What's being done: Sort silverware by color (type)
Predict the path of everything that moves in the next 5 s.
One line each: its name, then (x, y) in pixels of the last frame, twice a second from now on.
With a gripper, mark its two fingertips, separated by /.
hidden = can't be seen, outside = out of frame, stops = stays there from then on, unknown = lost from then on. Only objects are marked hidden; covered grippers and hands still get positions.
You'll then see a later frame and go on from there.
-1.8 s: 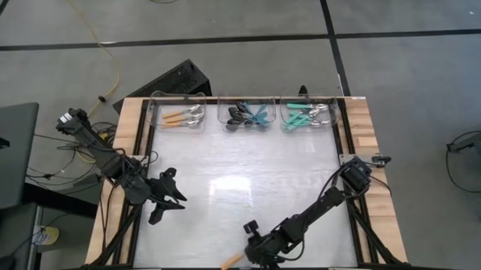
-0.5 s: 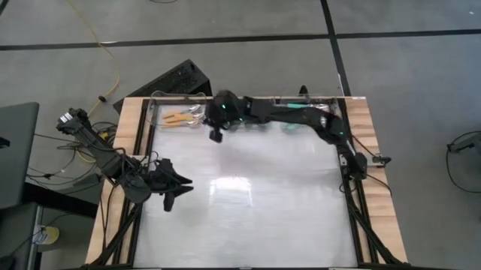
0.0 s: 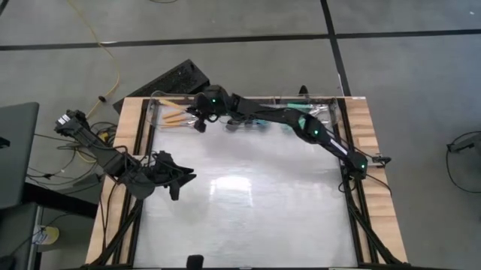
orange-handled spoon: (179, 107) (174, 100) (177, 102) (179, 105) (182, 107) (179, 122) stops
robot's left gripper: (194, 169)/(196, 173) (194, 167)/(197, 171) (195, 168)/(197, 172) (196, 168)/(198, 171) (196, 168)/(198, 171) (196, 168)/(198, 172) (196, 170)/(198, 175) (221, 177)/(220, 183) (200, 158)/(199, 165) (190, 147)/(190, 152) (190, 150)/(189, 154)
robot's right gripper: (188, 111)/(189, 110) (183, 104)/(183, 103) (183, 100)/(184, 99) (183, 103)/(183, 103) (183, 104)/(184, 101) (180, 101)/(182, 93) (233, 140)/(234, 134) (250, 184)/(250, 183) (255, 174)/(255, 173) (272, 158)/(271, 158) (280, 157)/(280, 157)

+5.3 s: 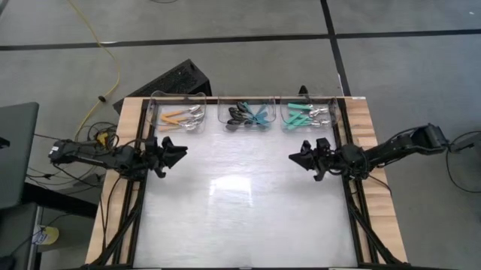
robot's right gripper: (288, 156)/(288, 156) (295, 148)/(295, 147) (298, 147)/(298, 147) stops

